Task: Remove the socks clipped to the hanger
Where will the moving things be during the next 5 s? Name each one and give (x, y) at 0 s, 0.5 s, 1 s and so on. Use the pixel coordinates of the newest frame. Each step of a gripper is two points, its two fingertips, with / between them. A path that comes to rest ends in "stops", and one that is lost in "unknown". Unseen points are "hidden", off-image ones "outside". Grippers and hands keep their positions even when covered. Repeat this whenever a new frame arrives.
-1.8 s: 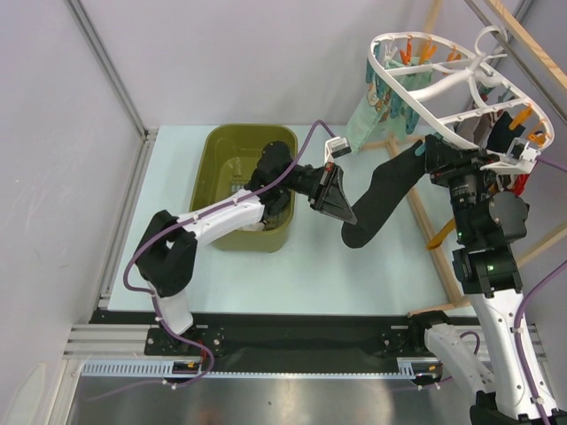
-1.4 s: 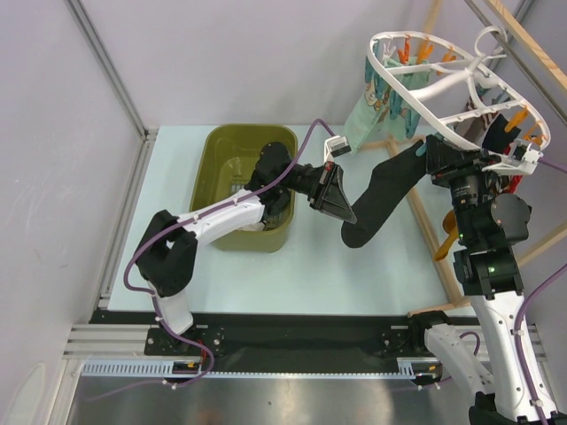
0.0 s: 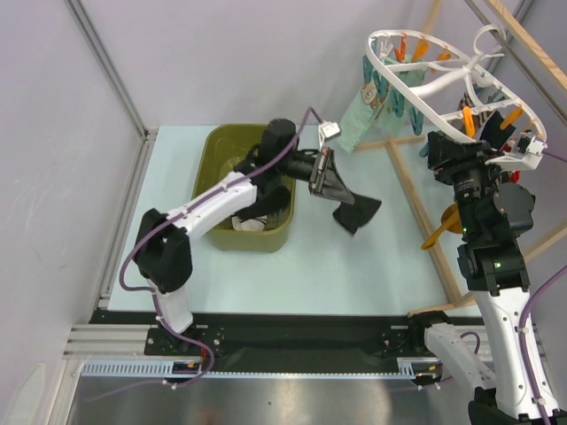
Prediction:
black sock: (357, 212) (268, 177) (265, 202) stops
mustard yellow sock: (453, 220) (460, 216) (471, 209) hidden hidden hidden (505, 175) (500, 182) (487, 195) (467, 208) (460, 211)
robot's left gripper: (353, 200)/(353, 200) (287, 155)/(287, 155) (255, 170)/(274, 169) (259, 167)/(279, 173) (262, 170)/(280, 178) (265, 172)/(282, 179) (268, 173)/(284, 180) (270, 173)/(285, 180) stops
robot's right gripper: (432, 132)/(440, 137) (412, 167)/(438, 176) (408, 208)/(438, 214) (444, 204)/(476, 216) (452, 192)/(484, 205) (436, 157)/(471, 164) (414, 144)/(451, 143) (364, 148)/(399, 139) (344, 142)/(377, 133) (354, 154)/(392, 148) (383, 210)/(416, 208)

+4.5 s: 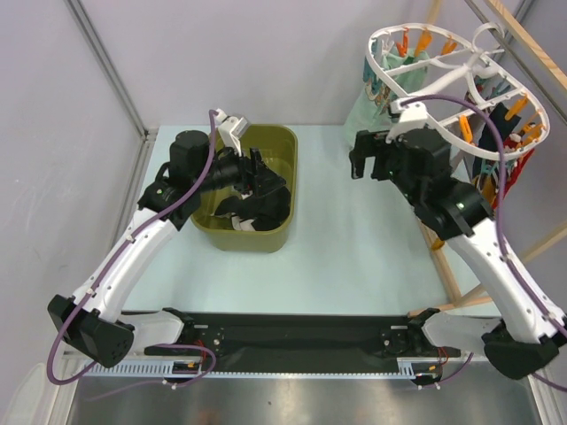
mustard yellow sock: (468, 208) (459, 211) (471, 208) (496, 195) (503, 184) (494, 193) (478, 205) (463, 209) hidden hidden hidden
robot's left gripper: (270, 173)/(285, 181) (272, 174)/(287, 181) (297, 188)/(311, 198) (299, 186)/(313, 195) (299, 186)/(313, 196) (299, 185)/(313, 194) (298, 184)/(313, 194) (298, 186)/(313, 195) (303, 188)/(317, 198) (307, 190)/(320, 200) (309, 191)/(322, 201)
robot's right gripper: (352, 153)/(389, 148) (381, 207)/(414, 205) (424, 228)/(461, 236) (420, 181)/(461, 186) (414, 147)/(457, 145) (380, 147)/(420, 136) (348, 157)/(385, 144) (373, 211)/(407, 206) (419, 219)/(458, 226) (457, 220)/(493, 234) (455, 203)/(480, 213)

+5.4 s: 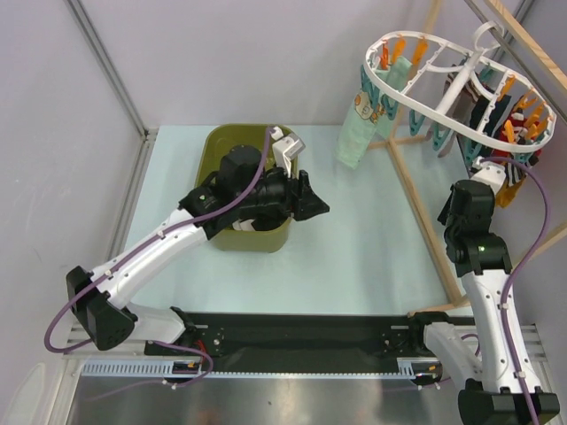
mustard yellow sock: (504, 192) (507, 186) (507, 170) (489, 173) (493, 180) (499, 174) (492, 173) (519, 158) (495, 166) (499, 179) (495, 177)
white clip hanger: (460, 91) (461, 89) (462, 82) (449, 79) (454, 80) (458, 79) (459, 80) (465, 79) (455, 77) (455, 81) (458, 81)
robot's left gripper: (316, 197)/(329, 208) (327, 206)/(339, 218) (326, 206)/(338, 217) (326, 207)/(338, 218) (325, 206)/(338, 217) (325, 195)/(340, 205) (331, 132)/(352, 141) (347, 146)/(358, 152) (334, 112)/(345, 114) (304, 115)/(320, 113) (328, 122)/(346, 134)
robot's right gripper: (457, 207)/(457, 207) (439, 208)/(439, 208) (433, 184)/(433, 184) (401, 172)/(403, 173) (347, 177)/(372, 173) (385, 215)/(415, 219) (387, 227)/(417, 231) (380, 230)/(410, 230) (384, 233)/(414, 233) (391, 238)/(421, 243) (402, 241)/(432, 250)

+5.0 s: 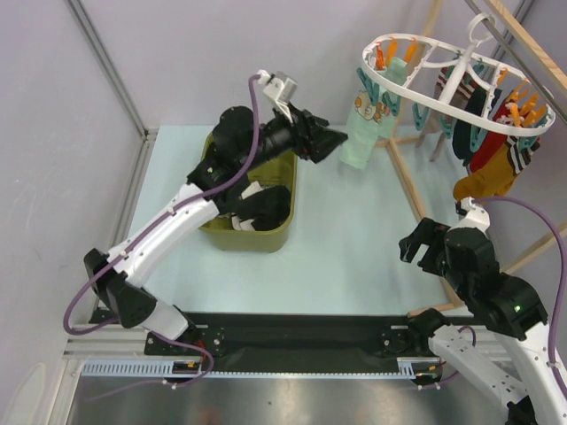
mustard yellow sock: (494, 177) (495, 174) (509, 163) (518, 151) (534, 146) (539, 174) (528, 178) (517, 183) (506, 207) (484, 224) (425, 211)
white clip hanger: (458, 81) (456, 79) (467, 79) (473, 79) (484, 88) (485, 98) (479, 100) (474, 102) (472, 103) (468, 102) (459, 93)
robot's left gripper: (328, 122)/(346, 134) (384, 129)/(407, 143) (394, 89)/(416, 122) (419, 112)/(423, 131) (448, 122)/(449, 127) (461, 140)/(461, 144) (464, 145)/(465, 150) (435, 119)/(454, 153) (363, 91)/(394, 118) (329, 89)/(362, 109) (316, 148)/(342, 170)
robot's right gripper: (402, 241)/(432, 250) (400, 245)/(430, 253) (398, 249)/(427, 254) (401, 252)/(430, 255) (403, 252)/(433, 254) (407, 254)/(437, 257) (429, 266)/(459, 265) (432, 269)/(463, 268) (431, 268)/(461, 267) (421, 262)/(451, 263) (425, 257)/(459, 261)

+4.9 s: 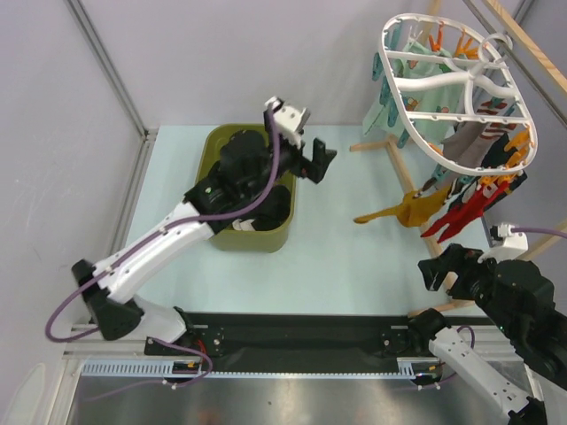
mustard yellow sock: (414, 206) (456, 226) (462, 220) (488, 217) (502, 208) (500, 201) (490, 212) (493, 213) (470, 222) (444, 228) (433, 221)
white clip hanger: (458, 91) (463, 97) (462, 99) (463, 101) (466, 103) (462, 101) (465, 101) (465, 100) (464, 99) (461, 96) (458, 89)
robot's left gripper: (305, 131)/(336, 150) (371, 178)/(386, 206) (432, 213)/(445, 245) (471, 205)/(479, 217) (462, 209)/(462, 209) (415, 115)/(417, 116) (380, 92)/(390, 96) (347, 133)/(368, 142) (334, 155)/(355, 169) (310, 165)/(329, 182) (305, 172)/(323, 189)
robot's right gripper: (421, 261)/(454, 265) (429, 252)/(462, 258) (445, 256)/(476, 260) (478, 265)/(506, 269) (477, 267)/(505, 271) (469, 268)/(498, 273) (474, 269)/(502, 273) (472, 266)/(500, 272) (453, 243)/(480, 256) (431, 218)/(457, 233) (421, 207)/(443, 219)

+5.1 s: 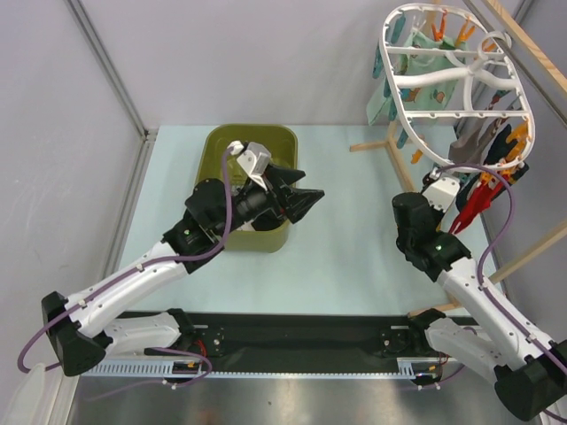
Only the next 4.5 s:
mustard yellow sock: (430, 220) (413, 211) (407, 214) (408, 214) (407, 213) (406, 214) (406, 216) (408, 219) (405, 221) (392, 233)
white clip hanger: (457, 87) (461, 95) stops
robot's left gripper: (305, 173)/(323, 191) (333, 197)/(347, 215) (376, 204)/(387, 229) (396, 210)/(400, 218) (397, 217)/(397, 217) (394, 220)/(394, 220) (395, 225)/(395, 225) (395, 229)/(395, 229) stops
robot's right gripper: (424, 210)/(426, 210) (403, 202)/(403, 202) (399, 209)/(399, 209) (398, 212)/(398, 212) (413, 208)/(435, 217) (441, 187)/(465, 200) (445, 170)/(469, 180) (444, 166)/(469, 175) (443, 166)/(465, 173) (451, 167)/(456, 169)

